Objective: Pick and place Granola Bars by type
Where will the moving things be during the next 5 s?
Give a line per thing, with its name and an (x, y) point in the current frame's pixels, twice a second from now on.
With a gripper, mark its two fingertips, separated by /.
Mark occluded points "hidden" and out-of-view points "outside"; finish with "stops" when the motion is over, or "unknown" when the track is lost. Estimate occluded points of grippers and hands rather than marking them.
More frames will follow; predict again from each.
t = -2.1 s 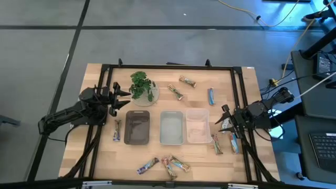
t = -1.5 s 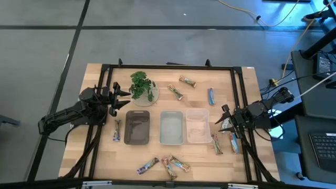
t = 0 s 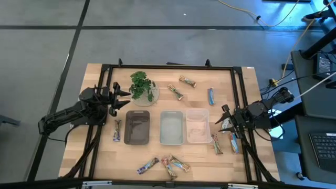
robot's left gripper: (131, 95)/(130, 101) (131, 95)/(130, 101) (131, 95)/(130, 101) (131, 95)/(130, 101) (131, 95)/(130, 101) (130, 93)/(129, 99) (123, 88)/(122, 94) (124, 87)/(123, 95) (125, 88)/(123, 97) (126, 78)/(130, 84) (119, 94)/(125, 99)
robot's right gripper: (218, 131)/(215, 124) (218, 131)/(215, 124) (218, 131)/(215, 124) (218, 131)/(215, 124) (218, 130)/(215, 122) (217, 129)/(215, 122) (215, 125)/(213, 118) stops

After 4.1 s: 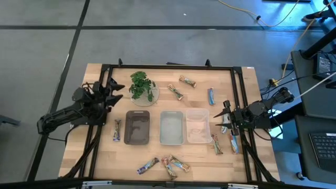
robot's left gripper: (125, 86)/(123, 94) (125, 80)/(130, 85) (117, 96)/(124, 101) (116, 108)/(123, 113) (114, 115)/(120, 121) (114, 125)/(121, 130) (112, 131)/(120, 135) (113, 132)/(120, 136) (112, 133)/(120, 137) stops

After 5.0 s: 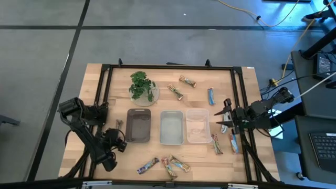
purple granola bar: (118, 130) (116, 128) (115, 125) (122, 124) (131, 124) (140, 125) (139, 128) (138, 131) stops
robot's left gripper: (113, 134)/(119, 137) (114, 135)/(117, 137) (111, 131)/(113, 132) (117, 119)/(119, 121) (135, 124)/(137, 125) (135, 129)/(137, 131) (135, 129)/(138, 130) (135, 128)/(138, 131) (138, 123)/(141, 127) (139, 108)/(142, 113) (131, 87)/(135, 92)
robot's right gripper: (216, 122)/(214, 115) (216, 122)/(214, 114) (216, 122)/(214, 114) (216, 122)/(214, 114) (215, 121)/(214, 113) (215, 121)/(214, 113) (215, 121)/(214, 113) (215, 121)/(214, 113) (216, 120)/(214, 113) (215, 110)/(215, 104) (216, 104)/(220, 101)

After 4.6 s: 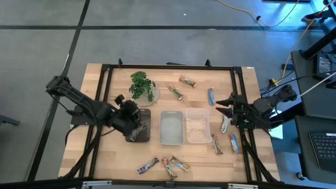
robot's left gripper: (138, 104)/(141, 109) (129, 83)/(132, 88) (139, 89)/(141, 94) (140, 96)/(142, 101) (139, 99)/(141, 103) (139, 98)/(140, 103) (140, 101)/(141, 106) stops
robot's right gripper: (216, 108)/(216, 102) (218, 105)/(223, 102) (219, 101)/(223, 98) (219, 114)/(224, 111) (222, 120)/(228, 119) (224, 121)/(230, 120) (222, 122)/(228, 121) (221, 123)/(227, 121) (222, 122)/(227, 121) (225, 123)/(226, 122) (222, 119)/(224, 118)

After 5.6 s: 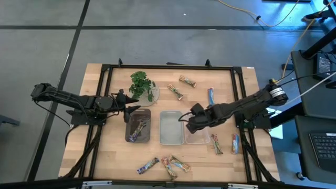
robot's right gripper: (194, 120)/(196, 119) (196, 125)/(197, 124) (196, 126)/(197, 124) (198, 125)/(200, 123) (214, 127)/(217, 124) (219, 141)/(228, 136) (228, 143)/(238, 141) (233, 141)/(243, 139) (231, 142)/(240, 139) (232, 144)/(237, 142) (233, 143)/(237, 142)

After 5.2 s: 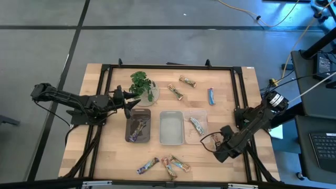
blue granola bar: hidden hidden (183, 125) (172, 125) (170, 128) stops
robot's left gripper: (139, 95)/(141, 100) (139, 95)/(141, 100) (139, 95)/(141, 100) (139, 95)/(141, 100) (139, 95)/(141, 100) (139, 95)/(141, 100) (139, 95)/(141, 100) (140, 97)/(142, 102) (142, 107)/(142, 112) (142, 103)/(142, 111) (151, 120)/(150, 128)
robot's right gripper: (231, 141)/(235, 139) (201, 130)/(204, 128) (176, 124)/(178, 120) (169, 123)/(171, 120) (169, 126)/(171, 122) (179, 126)/(182, 120) (203, 136)/(206, 131) (210, 133)/(214, 128) (216, 128)/(220, 124) (214, 128)/(218, 124) (209, 129)/(213, 124)

